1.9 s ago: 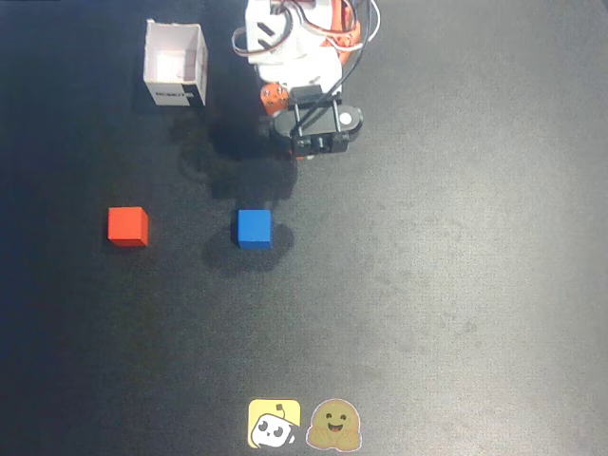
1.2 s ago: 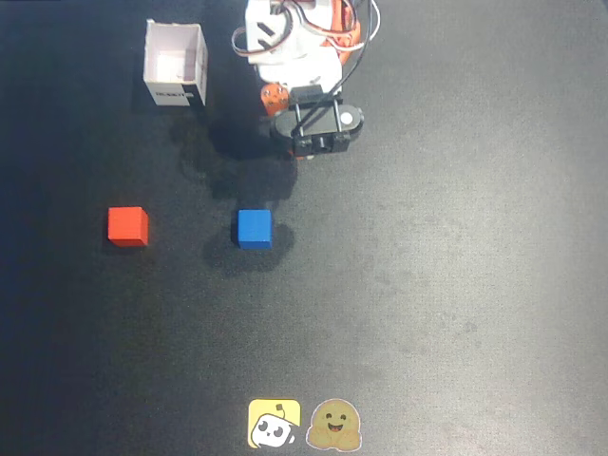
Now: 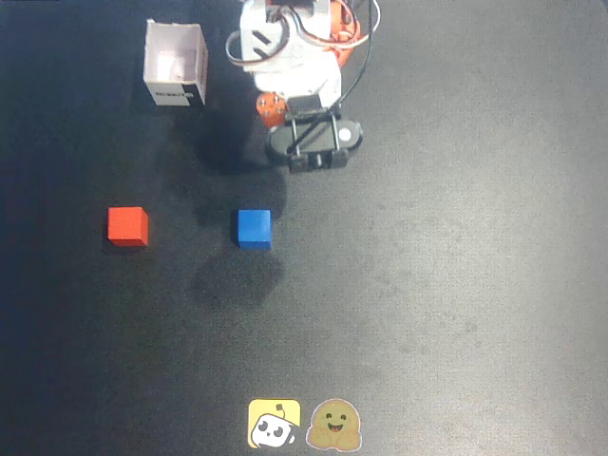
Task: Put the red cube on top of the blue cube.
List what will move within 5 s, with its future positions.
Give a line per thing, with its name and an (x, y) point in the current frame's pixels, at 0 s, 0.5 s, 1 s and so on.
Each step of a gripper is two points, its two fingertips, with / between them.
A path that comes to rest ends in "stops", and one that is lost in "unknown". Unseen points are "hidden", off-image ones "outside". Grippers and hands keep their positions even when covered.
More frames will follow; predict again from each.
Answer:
gripper: (302, 163)/(302, 163) (295, 169)/(295, 169) (278, 189)/(255, 187) (231, 191)/(196, 182) (165, 196)/(120, 181) (139, 201)/(92, 191) (144, 205)/(99, 201) (143, 212)/(98, 211) (145, 217)/(104, 216) (145, 224)/(107, 223) (145, 229)/(119, 227)

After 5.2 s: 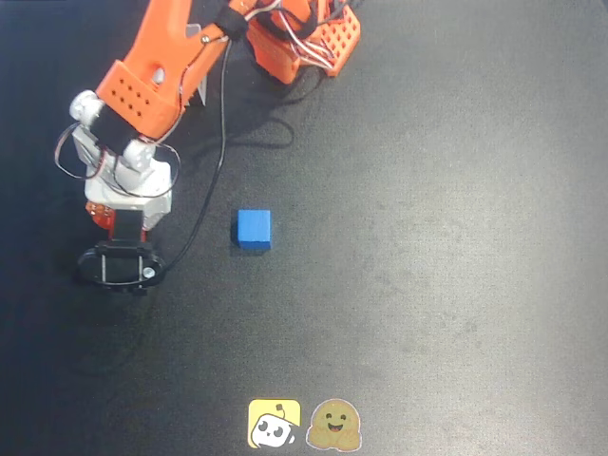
red cube: (128, 226) (149, 223) (170, 220) (191, 218) (228, 223) (251, 224) (255, 221) (253, 220) stops
gripper: (145, 229)/(119, 227) (157, 212)/(131, 209) (168, 216)/(140, 213) (214, 222)/(187, 219) (252, 222)/(225, 221) (269, 225)/(242, 225) (271, 219)/(245, 219) (268, 221)/(242, 220) (266, 221)/(240, 219) (268, 221)/(228, 218) (271, 218)/(224, 214)

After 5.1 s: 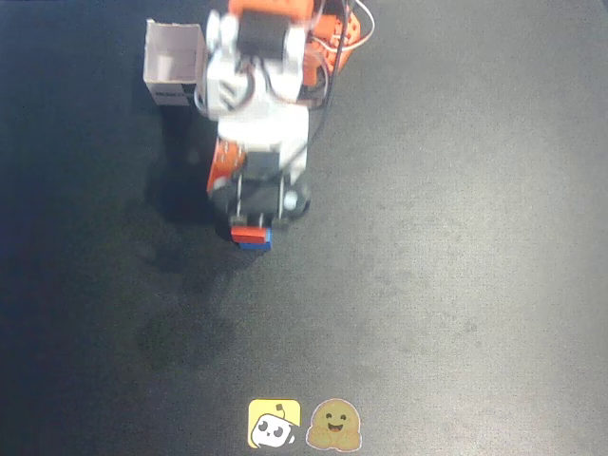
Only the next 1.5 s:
gripper: (268, 212)/(225, 208) (286, 165)/(286, 165) (295, 164)/(295, 164) (297, 156)/(297, 156)

